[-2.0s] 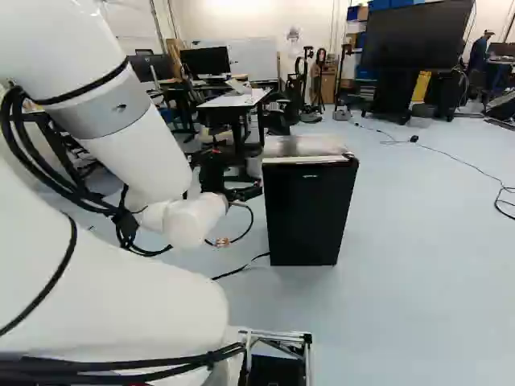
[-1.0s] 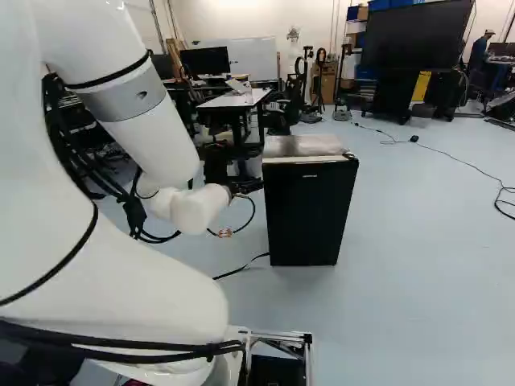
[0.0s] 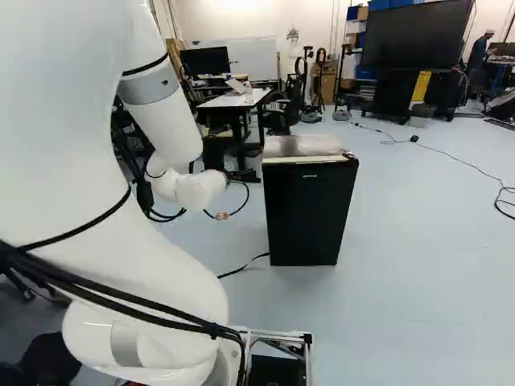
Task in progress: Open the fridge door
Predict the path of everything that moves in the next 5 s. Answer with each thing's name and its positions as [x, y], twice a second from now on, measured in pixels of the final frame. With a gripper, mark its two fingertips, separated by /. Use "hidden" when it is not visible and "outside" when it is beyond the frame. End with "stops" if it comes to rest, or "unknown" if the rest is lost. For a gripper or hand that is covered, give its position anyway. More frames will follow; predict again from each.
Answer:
robot's right gripper: [219, 171]/[251, 171] [218, 172]/[248, 173] [222, 176]/[250, 179] [228, 180]/[255, 185] [236, 184]/[261, 191] [243, 182]/[266, 192] [249, 181]/[270, 193] [255, 180]/[273, 196] [257, 180]/[274, 197] stops

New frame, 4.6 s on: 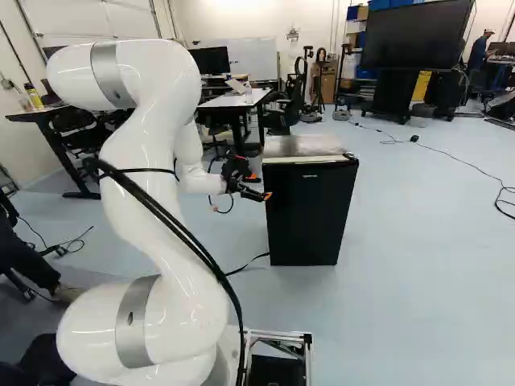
black mini fridge door: [307, 213] [307, 213] [308, 213] [310, 214] [318, 220] [327, 227] [333, 235] [338, 240] stops
robot's right gripper: [257, 178]/[272, 196] [257, 176]/[272, 194] [262, 176]/[275, 195] [269, 179]/[282, 198] [279, 187]/[290, 209] [292, 206]/[295, 234] [298, 230]/[291, 262] [303, 238]/[294, 271] [311, 234]/[301, 269] [317, 229]/[307, 266] [316, 222]/[306, 257]

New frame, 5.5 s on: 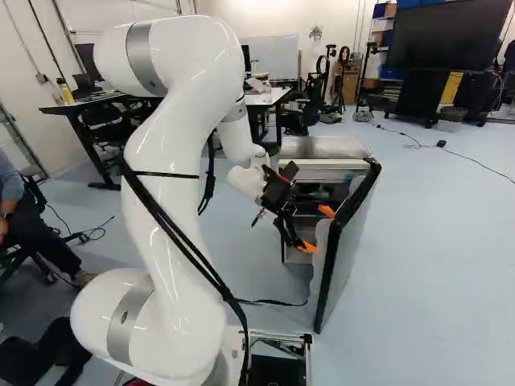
black mini fridge door: [343, 244] [351, 246] [361, 250] [374, 253] [384, 255] [391, 255] [397, 256] stops
robot's right gripper: [334, 219]/[319, 254] [353, 222]/[334, 255] [373, 225]/[349, 257] [394, 229]/[364, 259] [415, 232]/[381, 261] [438, 235]/[399, 264] [444, 243]/[404, 273] [440, 234]/[413, 272] [421, 226]/[408, 267] [395, 219]/[395, 259] [365, 207]/[378, 242]

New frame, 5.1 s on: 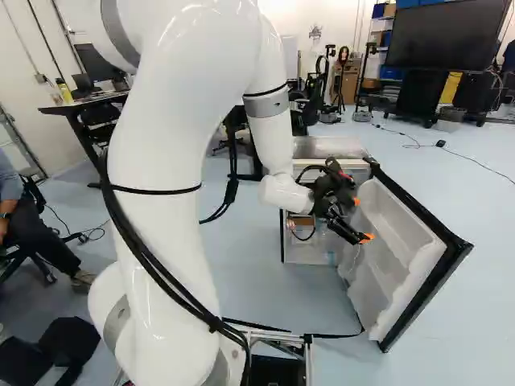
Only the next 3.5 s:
robot's right gripper: [359, 205]/[374, 239] [345, 199]/[365, 228] [339, 195]/[360, 223] [323, 188]/[347, 212] [296, 180]/[324, 198] [263, 177]/[295, 187] [238, 180]/[273, 185] [225, 183]/[260, 185]

